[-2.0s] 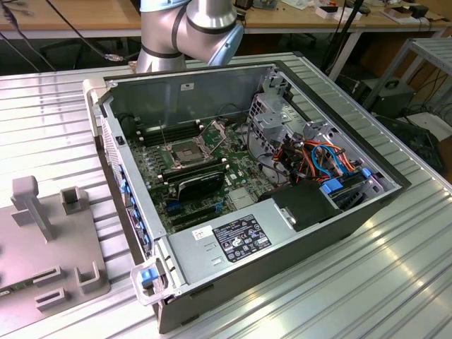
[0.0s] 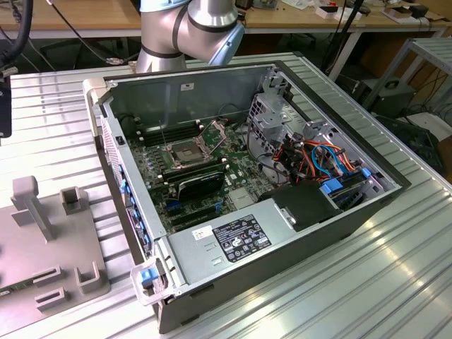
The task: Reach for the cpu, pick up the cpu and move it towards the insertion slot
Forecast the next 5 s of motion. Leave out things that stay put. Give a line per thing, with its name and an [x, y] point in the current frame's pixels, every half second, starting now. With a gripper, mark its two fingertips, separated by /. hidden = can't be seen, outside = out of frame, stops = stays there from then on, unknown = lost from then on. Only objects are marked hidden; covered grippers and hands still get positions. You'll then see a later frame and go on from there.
silver square CPU chip: hidden hidden [0, 163] [0, 162] [1, 160] [4, 159] [11, 157] [20, 156] [28, 154] [39, 152] [52, 149]
gripper: outside [3, 167]/outside [12, 166]/outside [17, 165]/outside [22, 164]/outside [30, 162]/outside [39, 160]/outside [48, 159]/[1, 167] [56, 157]/[10, 165] [68, 155]/[23, 163] [79, 152]/[36, 160]

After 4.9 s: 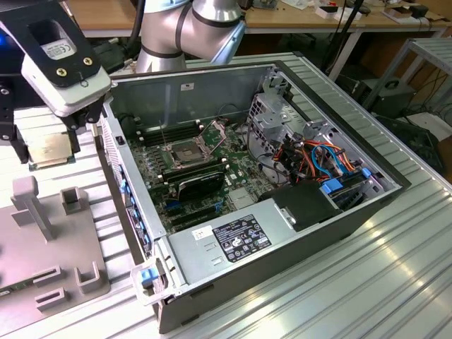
silver square CPU chip: [50, 150] [60, 148] [70, 146] [80, 144] [90, 142] [100, 140] [114, 138] [125, 136] [137, 133] [149, 131] [159, 129]
gripper: [75, 153]/[32, 161] [87, 151]/[45, 159] [94, 149]/[53, 157] [102, 148]/[61, 155] [111, 146]/[72, 153] [123, 144]/[85, 151] [134, 141]/[98, 148] [145, 139]/[109, 146] [157, 137]/[123, 143] [166, 135]/[133, 141] [175, 133]/[143, 139]

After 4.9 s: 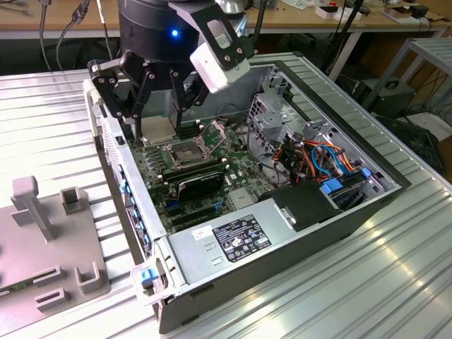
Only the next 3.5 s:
silver square CPU chip: [157, 129] [167, 127] [179, 125] [194, 121] [200, 117] [207, 113] [214, 109] [220, 105]
gripper: [173, 134]/[140, 140] [181, 132]/[150, 138] [193, 130]/[163, 135] [206, 126]/[178, 131] [214, 120]/[187, 125] [221, 116]/[195, 120] [228, 112]/[202, 116] [231, 111]/[205, 115]

